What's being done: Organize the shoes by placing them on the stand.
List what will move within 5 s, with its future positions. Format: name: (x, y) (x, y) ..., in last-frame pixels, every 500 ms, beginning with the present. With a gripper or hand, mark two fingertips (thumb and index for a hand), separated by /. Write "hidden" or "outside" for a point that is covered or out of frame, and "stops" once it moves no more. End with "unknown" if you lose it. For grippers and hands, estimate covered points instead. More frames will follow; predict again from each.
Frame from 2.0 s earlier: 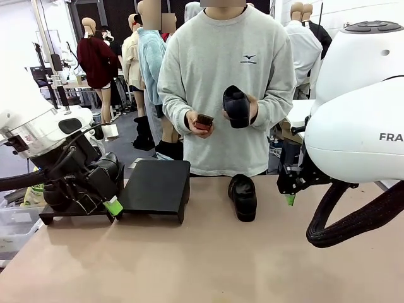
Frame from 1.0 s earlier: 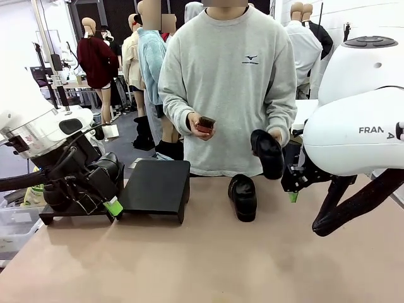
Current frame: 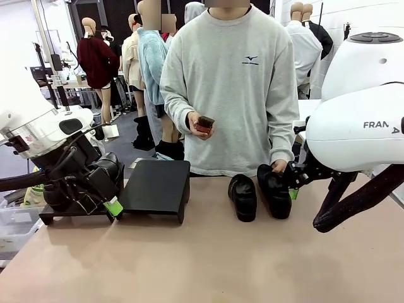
brown shoe brush: (205, 125) (206, 125) (207, 126) (204, 131) (202, 132) (198, 133) hidden hidden hidden hidden hidden
hand on the left: (195, 126)/(213, 129) (196, 125)/(214, 129) (198, 125)/(216, 129) (195, 131)/(212, 134) (194, 132)/(211, 136) (191, 132)/(206, 138) (170, 162)/(164, 168) outside outside outside outside
robot's right gripper: (330, 193)/(293, 196) (330, 193)/(293, 196) (328, 193)/(291, 196) (328, 193)/(291, 196) (328, 193)/(291, 196) (328, 193)/(291, 196) (305, 192)/(272, 198) (276, 176)/(249, 181) (258, 175)/(233, 179) (246, 176)/(221, 179) (241, 188)/(216, 189)

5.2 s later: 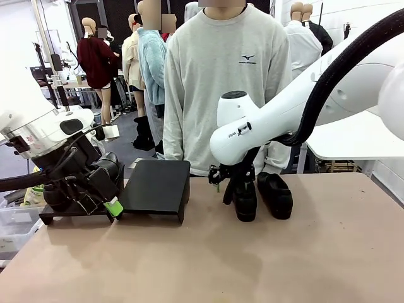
black leather shoe: (242, 198) (242, 198) (241, 198) (240, 198) (230, 189) (232, 192) (234, 214) (236, 236) (232, 242) (227, 245) (224, 248)
robot's right gripper: (243, 189)/(218, 190) (241, 194)/(220, 194) (234, 198)/(227, 198) (230, 198)/(229, 199) (219, 189)/(218, 189) (220, 192)/(219, 192) (220, 206)/(218, 206) (223, 233)/(221, 233) (213, 247)/(212, 247) (207, 246)/(206, 246) (212, 249)/(210, 249)

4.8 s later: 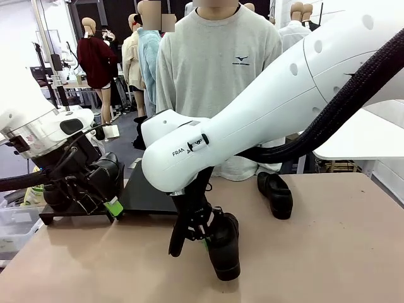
robot's left gripper: (118, 212)/(95, 209) (118, 212)/(95, 209) (118, 212)/(95, 209) (118, 212)/(95, 209) (118, 212)/(95, 209) (118, 212)/(95, 209) (135, 219)/(109, 217) (190, 234)/(161, 230) (187, 234)/(156, 228) (208, 234)/(175, 231) (226, 235)/(192, 237)
robot's right gripper: (209, 247)/(208, 248) (217, 251)/(210, 254) (224, 242)/(201, 250) (225, 230)/(192, 240) (225, 231)/(193, 241) (230, 223)/(197, 233) (285, 211)/(252, 222) (319, 226)/(281, 229) (314, 226)/(277, 231) stops

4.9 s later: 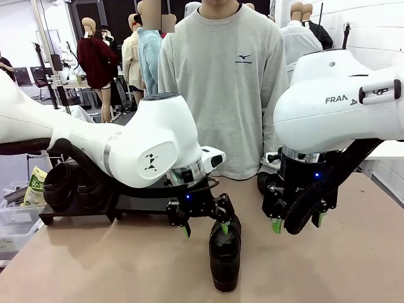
black leather shoe: (225, 251) (225, 251) (225, 251) (225, 251) (227, 245) (229, 234) (181, 193) (185, 201) (152, 172) (140, 163) (141, 167)
robot's left gripper: (225, 232)/(191, 234) (229, 251)/(195, 252) (225, 256)/(195, 256) (221, 256)/(206, 256) (215, 255)/(213, 255) (215, 236)/(214, 236) (170, 201)/(169, 201) (168, 206)/(167, 206) (134, 175)/(133, 175) (127, 172)/(126, 172) (129, 179)/(128, 179)

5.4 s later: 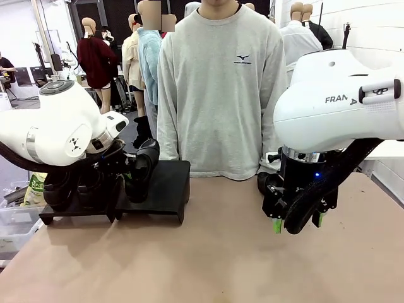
robot's left gripper: (129, 177)/(128, 177) (128, 183)/(127, 183) (131, 183)/(128, 184) (136, 179)/(121, 182) (139, 177)/(113, 182) (139, 176)/(113, 181) (139, 176)/(113, 181) (128, 159)/(100, 164) (140, 203)/(108, 204) (146, 210)/(114, 211) (168, 221)/(135, 222)
robot's right gripper: (315, 226)/(277, 230) (315, 226)/(278, 230) (315, 226)/(278, 230) (315, 226)/(278, 230) (315, 226)/(278, 230) (315, 226)/(278, 230) (315, 226)/(278, 230) (315, 226)/(278, 230) (315, 226)/(278, 230) (315, 225)/(278, 230) (316, 188)/(284, 189)

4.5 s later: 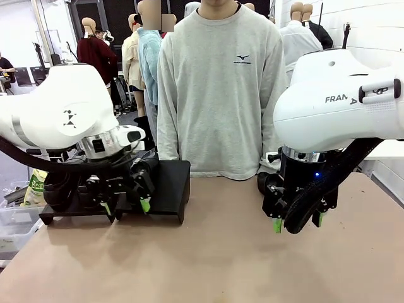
black leather shoe: (275, 195) (275, 195) (275, 195) (275, 195) (275, 195) (275, 195) (274, 195) (274, 196) (271, 193) (266, 195) (265, 204)
robot's left gripper: (146, 210)/(114, 211) (168, 221)/(135, 222) (165, 218)/(133, 220) stops
robot's right gripper: (315, 225)/(278, 230) (316, 188)/(284, 189) (293, 179)/(268, 182) (289, 182)/(264, 184) (279, 183)/(254, 186) (276, 187)/(252, 189) (273, 193)/(256, 194) (267, 195)/(263, 195) (267, 195)/(266, 195) (257, 189)/(256, 189) (257, 196)/(256, 195)

